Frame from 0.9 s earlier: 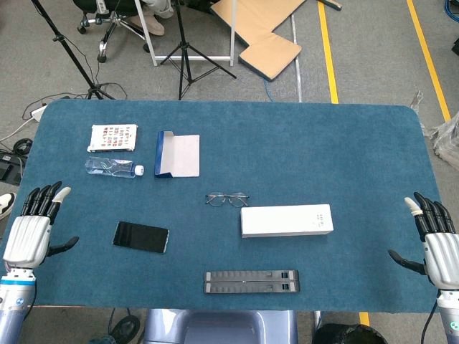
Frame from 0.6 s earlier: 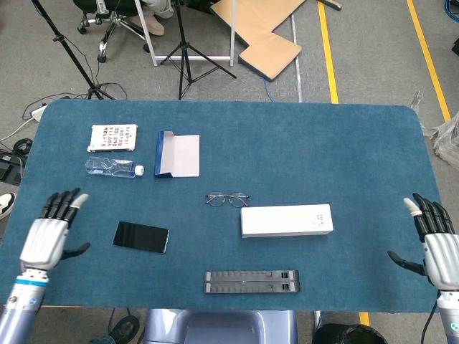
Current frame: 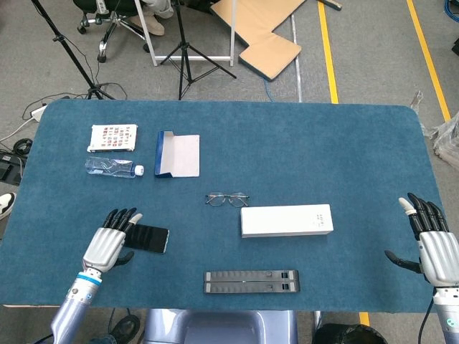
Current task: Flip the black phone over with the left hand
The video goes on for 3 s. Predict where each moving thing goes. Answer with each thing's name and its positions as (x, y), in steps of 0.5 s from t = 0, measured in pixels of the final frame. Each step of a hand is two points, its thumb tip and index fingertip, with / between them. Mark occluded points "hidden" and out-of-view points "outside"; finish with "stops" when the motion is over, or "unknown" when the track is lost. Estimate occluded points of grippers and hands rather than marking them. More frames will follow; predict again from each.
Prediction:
left robot hand: (133, 252)/(141, 215) (138, 253)/(148, 217) (142, 247)/(150, 216) (140, 244)/(149, 217) (141, 247)/(151, 223) (142, 248)/(154, 225) (142, 225)/(155, 209)

